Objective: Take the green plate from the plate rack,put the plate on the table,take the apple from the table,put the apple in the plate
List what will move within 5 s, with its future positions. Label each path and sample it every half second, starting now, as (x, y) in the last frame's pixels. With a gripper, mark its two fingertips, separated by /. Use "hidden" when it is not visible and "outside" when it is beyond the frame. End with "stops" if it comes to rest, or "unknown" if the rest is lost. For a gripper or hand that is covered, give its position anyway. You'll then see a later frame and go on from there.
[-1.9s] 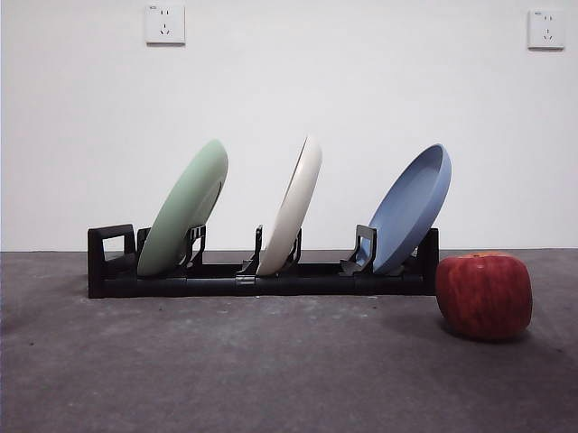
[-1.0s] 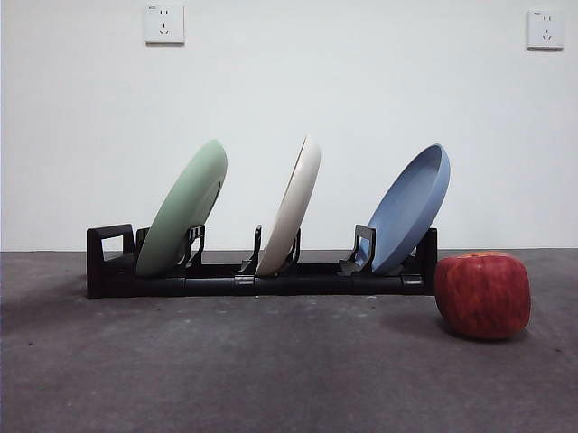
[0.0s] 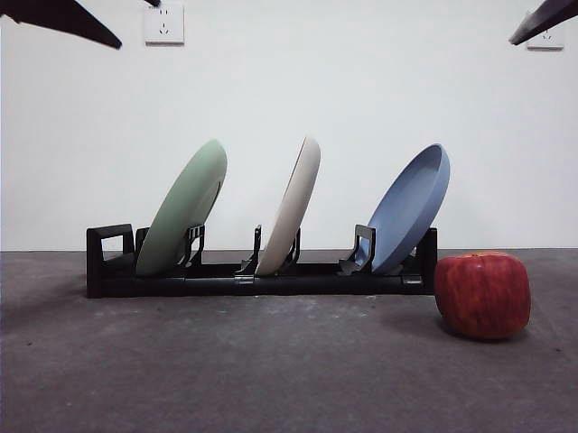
green plate: (182, 208) (182, 208) (182, 208) (189, 189) (189, 72) hidden hidden (217, 307) (223, 326) stops
left gripper: (120, 46)/(159, 4) (160, 110)/(201, 88) (197, 149)/(225, 143) (222, 133)/(227, 130) outside outside outside (293, 308)/(303, 312) (300, 233)/(336, 230) outside outside
right gripper: (474, 0)/(511, 42) (476, 0)/(514, 45) (477, 0)/(516, 47) (477, 0)/(515, 47) (475, 0)/(513, 46) (474, 0)/(511, 45) (474, 0)/(511, 45) (474, 0)/(512, 45) (465, 5)/(527, 49) (509, 37)/(564, 70) (487, 152)/(567, 176)

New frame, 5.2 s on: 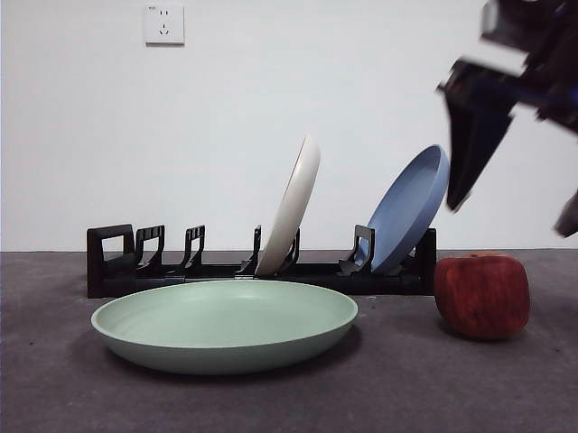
red apple: (482, 295) (460, 259) (424, 198) (297, 147) (236, 204) (241, 292) (240, 292) (233, 292) stops
right gripper: (452, 210)/(560, 233) (410, 207)/(502, 214) (384, 177)/(463, 180) (257, 132)/(336, 151) (194, 192)/(277, 199) (199, 288)/(280, 276) (196, 287)/(281, 276) (183, 233)/(286, 239) (197, 57)/(294, 92) outside outside

